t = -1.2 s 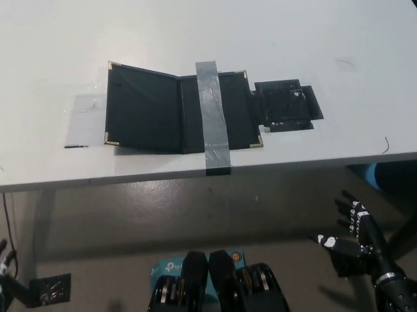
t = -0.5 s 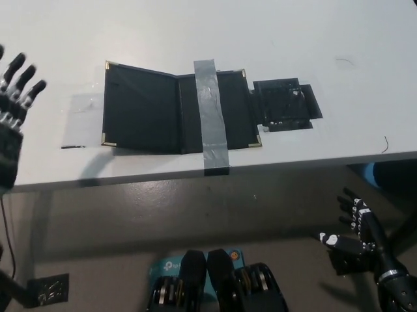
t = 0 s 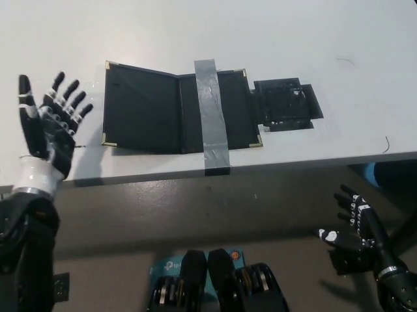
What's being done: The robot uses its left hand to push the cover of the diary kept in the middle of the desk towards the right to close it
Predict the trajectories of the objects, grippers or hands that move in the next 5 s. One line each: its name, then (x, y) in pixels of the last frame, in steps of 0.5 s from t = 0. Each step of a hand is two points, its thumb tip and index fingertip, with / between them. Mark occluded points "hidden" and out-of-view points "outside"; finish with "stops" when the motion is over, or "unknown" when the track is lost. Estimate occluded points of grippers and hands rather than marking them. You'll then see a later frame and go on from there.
black diary with gold corners: (180, 111) (180, 111) (180, 111) (180, 111) (182, 109) (189, 105) (198, 101) (218, 107) (228, 109) (227, 110) (219, 109)
left hand: (23, 77)/(62, 73) (41, 95)/(75, 99) (19, 88)/(54, 92) (25, 106)/(61, 110) (61, 111)/(98, 113) (98, 106)/(125, 109) (135, 99)/(147, 104) (194, 110)/(188, 108) (242, 145)/(215, 120) (251, 174)/(223, 130) (254, 169)/(224, 121)
right hand: (312, 231)/(341, 186) (312, 232)/(341, 187) (312, 232)/(338, 188) (312, 232)/(336, 189) (311, 232)/(334, 190) (310, 232)/(332, 189) (309, 233)/(330, 189) (306, 236)/(326, 191) (301, 239)/(320, 194) (290, 244)/(308, 199) (288, 246)/(304, 202)

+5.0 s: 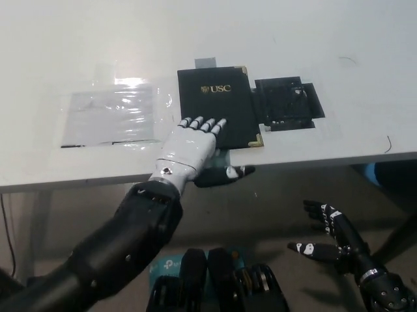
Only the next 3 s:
left hand: (254, 169)/(224, 121) (232, 150)/(204, 124) (122, 180)/(119, 174) (1, 235)/(10, 242) outside outside outside
right hand: (288, 246)/(304, 202) (289, 246)/(304, 202) (289, 246)/(305, 202) (289, 247)/(306, 203) (297, 243)/(315, 201) (303, 236)/(320, 194) (303, 236)/(320, 195)

